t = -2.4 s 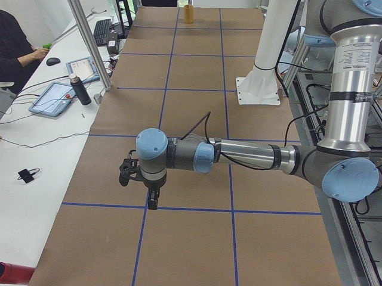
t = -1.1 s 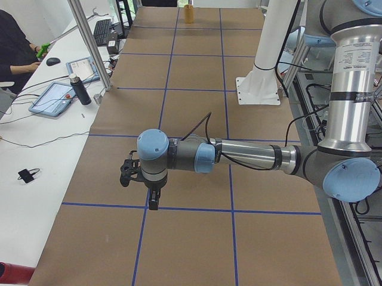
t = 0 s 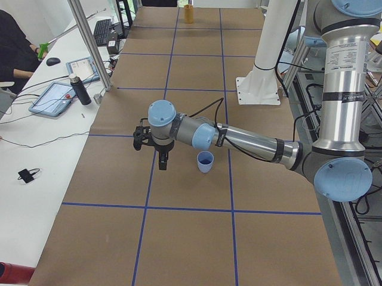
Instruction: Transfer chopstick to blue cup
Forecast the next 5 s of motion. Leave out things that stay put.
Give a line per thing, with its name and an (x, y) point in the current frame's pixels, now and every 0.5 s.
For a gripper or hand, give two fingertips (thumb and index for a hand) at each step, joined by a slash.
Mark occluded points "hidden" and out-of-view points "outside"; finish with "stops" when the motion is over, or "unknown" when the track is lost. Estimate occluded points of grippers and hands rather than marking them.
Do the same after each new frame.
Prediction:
blue cup: (205, 162) (205, 162) (205, 162) (205, 162) (205, 162) (205, 162) (204, 159) (190, 134) (176, 109) (170, 95) (171, 90)
green-handled reacher tool: (72, 29) (71, 29) (70, 29) (69, 29) (68, 29) (67, 30) (66, 30) (64, 30) (63, 30) (61, 31) (58, 32)
robot's left gripper: (164, 167)/(166, 148) (193, 164)/(192, 146) (203, 170)/(201, 152) (200, 175)/(198, 157) (202, 172)/(201, 156) (205, 172)/(204, 156) (205, 168)/(205, 162) (203, 154)/(203, 153) (180, 118)/(180, 118) (170, 89)/(170, 88) (169, 79)/(169, 79)

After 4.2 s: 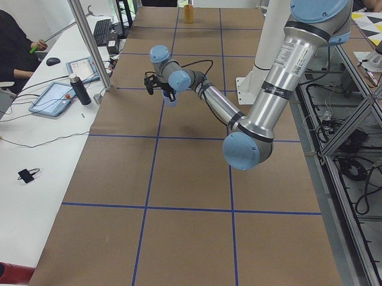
blue cup: (170, 98) (170, 93) (171, 88) (171, 83) (173, 81) stops
green-handled reacher tool: (63, 30) (60, 31) (57, 33) (54, 34) (33, 16) (21, 13) (12, 13) (3, 14) (2, 9) stops
human hand on the right: (41, 41)/(46, 45) (43, 41)/(47, 45) (44, 41)/(48, 45) (45, 42)/(49, 45) (31, 34)/(30, 38) (26, 30)/(23, 34) (23, 26)/(19, 30) (20, 23)/(15, 26) (22, 23)/(17, 26) stops
robot's left gripper: (173, 102)/(173, 101) (170, 84)/(170, 83) (170, 80)/(170, 80) (174, 83)/(174, 83) (176, 83)/(176, 83) (177, 82)/(175, 77) (171, 79)/(168, 69) (169, 76)/(166, 65) (167, 81)/(165, 69) (166, 85)/(164, 74) (166, 86)/(164, 74)

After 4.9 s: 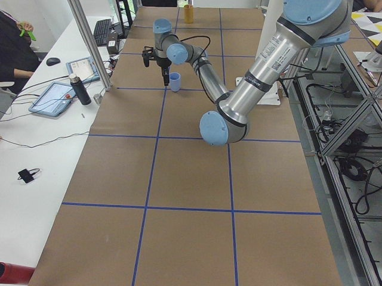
robot's left gripper: (166, 86)/(164, 74) (166, 85)/(164, 73) (166, 83)/(165, 71) (167, 82)/(165, 70) (167, 82)/(165, 70) (167, 81)/(165, 69) (167, 80)/(166, 68) (168, 80)/(166, 68) (168, 81)/(166, 69) (169, 85)/(167, 73) (161, 93)/(161, 80)
robot's right gripper: (186, 1)/outside (187, 4)/(193, 2) (189, 5)/(193, 4) (191, 5)/(192, 5) (193, 5)/(195, 4) (196, 3)/(197, 2) (196, 1)/(197, 1) outside outside outside outside

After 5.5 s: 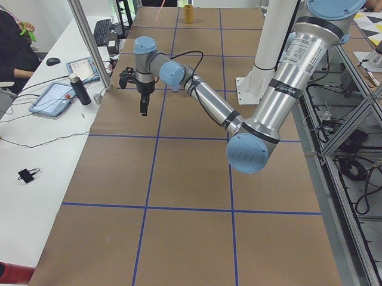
pink chopstick: (161, 8) (167, 26) (173, 44) (177, 57) (178, 66) (179, 69) (179, 72) (180, 74) stops
green-handled reacher tool: (3, 10) (3, 10) (3, 10) (5, 9) (11, 5) (13, 5) (13, 5) (14, 6) (9, 7) (3, 9) (7, 8)
robot's left gripper: (144, 116)/(147, 103) (138, 129)/(141, 116) (137, 137)/(141, 123) (133, 143)/(138, 128) (133, 144)/(137, 130) (133, 144)/(137, 130) (133, 142)/(137, 128) (133, 141)/(137, 127) (136, 151)/(140, 136) (142, 167)/(146, 150) (149, 187)/(153, 167)
robot's right gripper: outside (171, 17)/(172, 17) (182, 35)/(183, 35) (185, 47)/(186, 46) (186, 54)/(187, 53) (184, 62)/(185, 61) (178, 61)/(183, 59) (170, 46)/(174, 42) (168, 26)/(167, 21) (180, 7)/(178, 2) (190, 2)/outside

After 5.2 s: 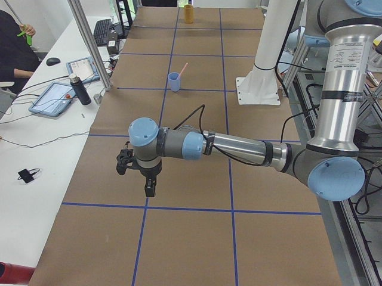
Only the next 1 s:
green-handled reacher tool: (9, 7) (6, 10) (3, 13)
robot's left gripper: (152, 193)/(156, 173) (158, 204)/(160, 182) (163, 209)/(163, 187)

